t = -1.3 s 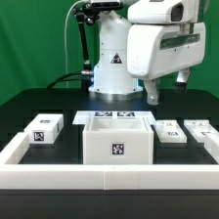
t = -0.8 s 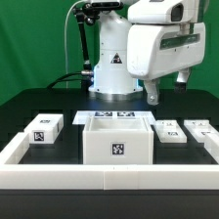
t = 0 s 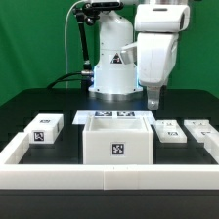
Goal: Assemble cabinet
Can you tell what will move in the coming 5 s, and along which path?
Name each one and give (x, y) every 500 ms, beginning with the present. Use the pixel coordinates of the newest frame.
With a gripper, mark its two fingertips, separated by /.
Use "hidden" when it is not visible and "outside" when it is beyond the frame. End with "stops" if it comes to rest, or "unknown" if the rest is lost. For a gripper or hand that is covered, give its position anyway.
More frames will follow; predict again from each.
white cabinet body: (118, 140) (118, 140) (118, 140) (118, 140) (118, 140) (118, 140) (118, 139) (118, 138) (118, 138) (117, 140) (116, 147)
gripper: (155, 107)/(162, 96) (154, 108)/(159, 97) (150, 114)/(141, 104) (142, 117)/(136, 106) (141, 118)/(135, 108) (133, 125)/(129, 114) (131, 133)/(128, 120) (131, 130)/(129, 123) (130, 127)/(130, 126) (129, 128)/(129, 127) (131, 135)/(131, 134)

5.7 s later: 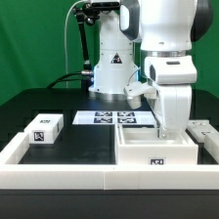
white cabinet body: (155, 153) (162, 153) (189, 153) stops
gripper: (158, 139)/(158, 138) (162, 139)/(162, 138) (191, 139)/(191, 138) (196, 142)/(191, 136) (199, 147)/(188, 131) (201, 135)/(189, 121) (204, 116)/(193, 105) (205, 116)/(196, 104) (203, 120)/(195, 109) (206, 133)/(197, 120) (206, 132)/(200, 123)

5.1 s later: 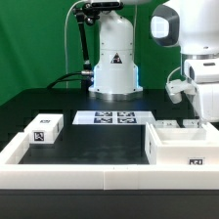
white cabinet door: (202, 130) (203, 130) (200, 121) (187, 113) (187, 115) (188, 117) (190, 120) (191, 123) (194, 127) (196, 130) (199, 133)
gripper: (204, 130)/(201, 125) (202, 128)/(201, 127) (200, 121)/(199, 120) (187, 109)/(186, 108) (185, 111)/(184, 110) (187, 114)/(186, 113) (189, 118)/(188, 117) (190, 121)/(189, 120) (194, 125)/(193, 124) (197, 130)/(196, 129) (198, 132)/(197, 130)

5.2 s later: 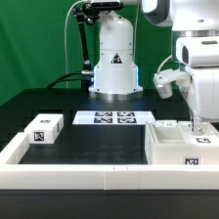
gripper: (198, 133)/(198, 131) (202, 139)/(194, 127) (203, 141)/(193, 125) (198, 116)/(188, 105) (186, 107)/(179, 97) (183, 105)/(176, 98) (176, 113)/(170, 104) (174, 121)/(170, 110) (173, 129)/(169, 116) (171, 129)/(168, 120) (170, 125)/(170, 124)

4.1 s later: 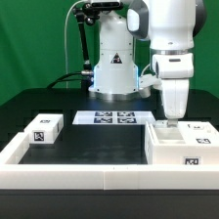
white cabinet door: (170, 131) (170, 131) (170, 130) (167, 123) (162, 111) (161, 113) (162, 118) (163, 120) (163, 122) (165, 125) (169, 129)
gripper: (173, 130)/(168, 116) (171, 128)/(169, 122) (170, 125)/(170, 124) (170, 116)/(170, 115) (165, 102)/(165, 101) (160, 109)/(160, 108) (163, 112)/(162, 111) (163, 114)/(163, 113) (162, 115)/(161, 114) (162, 120)/(162, 118) (162, 120)/(161, 119)

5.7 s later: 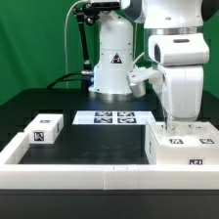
gripper: (171, 131)/(171, 130) (173, 135)/(168, 127) (175, 140)/(166, 123) (175, 140)/(165, 123) (175, 139)/(165, 123) (167, 119)/(171, 108) (166, 119)/(176, 108) (155, 118)/(192, 111) (156, 120)/(198, 116) (160, 123)/(199, 119) (159, 132)/(198, 128)

